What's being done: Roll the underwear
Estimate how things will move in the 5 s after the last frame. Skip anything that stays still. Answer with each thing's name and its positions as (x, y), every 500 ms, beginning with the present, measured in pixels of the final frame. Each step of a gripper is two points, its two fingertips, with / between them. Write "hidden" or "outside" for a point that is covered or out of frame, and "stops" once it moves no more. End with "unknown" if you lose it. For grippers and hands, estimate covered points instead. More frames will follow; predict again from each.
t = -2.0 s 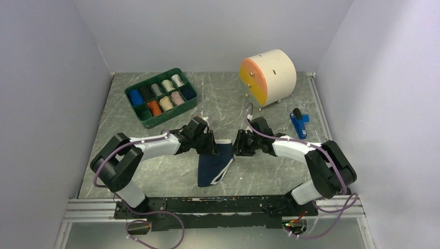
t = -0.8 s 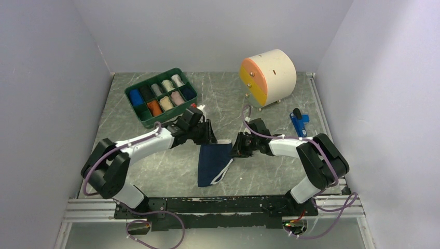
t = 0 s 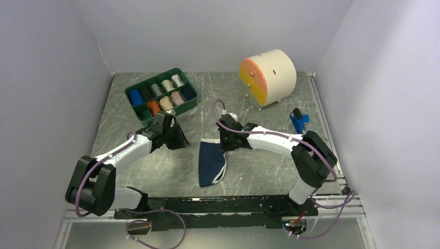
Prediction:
robot's left gripper: (186, 145)/(189, 144) (182, 146)/(186, 144) (184, 149)/(187, 148) (184, 149)/(187, 147) (184, 149)/(189, 146) (191, 144)/(197, 141) (201, 138)/(208, 136) (199, 145)/(202, 144) (200, 143)/(204, 142) (189, 135)/(198, 132) (175, 138)/(183, 134)
robot's right gripper: (221, 149)/(222, 149) (212, 151)/(213, 151) (206, 152)/(207, 152) (202, 153)/(204, 153) (197, 152)/(203, 152) (213, 153)/(215, 153) (208, 156)/(209, 156) (206, 163)/(207, 164) (204, 163)/(206, 163) (197, 157)/(204, 156) (197, 159)/(203, 156)

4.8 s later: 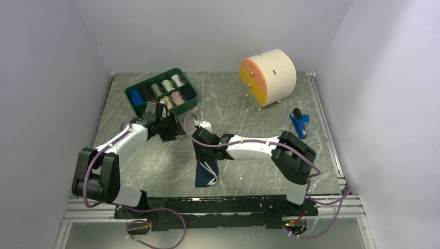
robot's left gripper: (177, 138)/(185, 133) (173, 138)/(182, 134) (174, 140)/(182, 136) (173, 140)/(182, 136) (173, 140)/(181, 136) (173, 144)/(182, 139) (174, 152)/(182, 146) (180, 164)/(189, 158) (184, 172)/(194, 167) stops
robot's right gripper: (197, 158)/(204, 156) (200, 157)/(202, 157) (198, 156)/(202, 155) (199, 161)/(203, 159) (199, 158)/(201, 158) (197, 158)/(199, 157) (194, 157)/(202, 155) (202, 138)/(209, 138) (208, 139)/(217, 138) (210, 142)/(215, 142) (216, 141)/(216, 141)

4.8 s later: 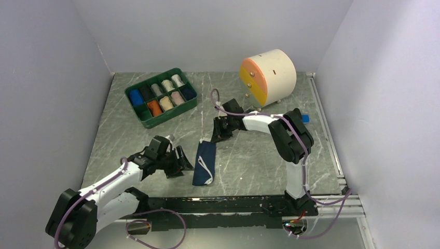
navy underwear with white trim: (204, 162) (218, 151) (220, 151) (220, 151) (220, 151) (220, 151) (220, 151) (219, 149) (216, 146) stops
robot's left gripper: (183, 174)/(193, 168) (185, 170)/(195, 164) (186, 167)/(196, 162) (184, 167)/(194, 162) (181, 167)/(191, 163) (179, 166)/(190, 161) (175, 165)/(190, 159) (168, 166)/(184, 158) (164, 163)/(180, 154) stops
robot's right gripper: (212, 142)/(213, 142) (234, 135)/(234, 135) (243, 141)/(248, 141) (222, 170)/(223, 170) (213, 165)/(214, 165) (211, 162)/(214, 161) (218, 173)/(229, 168) (202, 169)/(212, 166) (184, 151)/(194, 148) (206, 132)/(218, 129) (220, 141)/(234, 138)

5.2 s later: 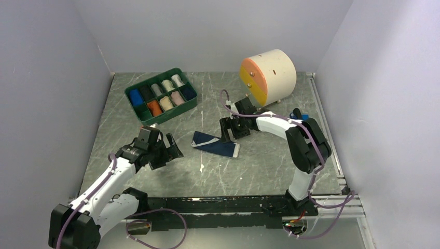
navy underwear with white trim: (215, 144) (216, 148) (216, 151) (216, 153) (215, 154) (215, 154) (215, 153) (214, 153) (214, 152) (212, 151) (210, 151)
robot's left gripper: (166, 163)/(182, 155) (168, 163)/(184, 155) (175, 163)/(190, 155) (180, 161)/(194, 154) (182, 163)/(196, 157) (192, 171)/(203, 166) (204, 173)/(211, 169) (206, 173)/(210, 171) (209, 169)/(209, 169) (198, 167)/(198, 167) (189, 168)/(199, 165)
robot's right gripper: (222, 142)/(235, 138) (222, 147)/(232, 145) (221, 166)/(228, 166) (222, 173)/(227, 174) (221, 171)/(225, 173) (222, 173)/(222, 173) (220, 173)/(220, 173) (219, 173)/(219, 173) (218, 165)/(223, 166) (212, 174)/(214, 164) (210, 180)/(207, 170)

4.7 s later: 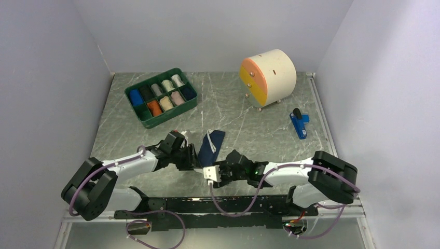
robot's left gripper: (194, 168)/(201, 167) (181, 168)/(192, 164) (177, 168)/(187, 163) (179, 168)/(190, 163) (182, 166)/(193, 159) (182, 165)/(192, 159) (183, 164)/(189, 161) (193, 165)/(195, 164) (201, 163)/(202, 163) (202, 159)/(202, 159) (202, 157)/(202, 157)
robot's right gripper: (212, 179)/(210, 168) (207, 177)/(205, 170) (206, 172)/(206, 171) (204, 168)/(204, 168) (205, 169)/(205, 169) (208, 165)/(208, 165) (208, 164)/(208, 164) (209, 164)/(209, 164) (208, 163)/(209, 163) (208, 162)/(210, 162) (206, 159)/(211, 158)

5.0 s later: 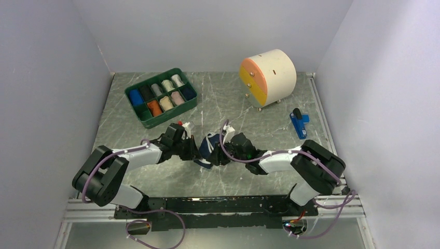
navy underwear with white trim: (211, 151) (211, 150) (211, 150) (211, 149) (208, 152) (207, 156) (206, 159) (206, 162) stops
robot's left gripper: (202, 157)/(202, 157) (203, 156)/(203, 156) (203, 156)/(203, 156) (203, 155)/(203, 155) (190, 146)/(198, 143) (183, 168)/(193, 162) (188, 168)/(193, 164) (191, 167)/(192, 166) (181, 164)/(193, 157) (186, 161)/(192, 158) (196, 167)/(198, 166)
robot's right gripper: (206, 159)/(211, 157) (203, 170)/(205, 162) (204, 170)/(204, 163) (206, 162)/(206, 162) (202, 167)/(202, 166) (200, 170)/(200, 170) (199, 171)/(199, 170) (199, 173)/(199, 172) (202, 172)/(202, 172) stops

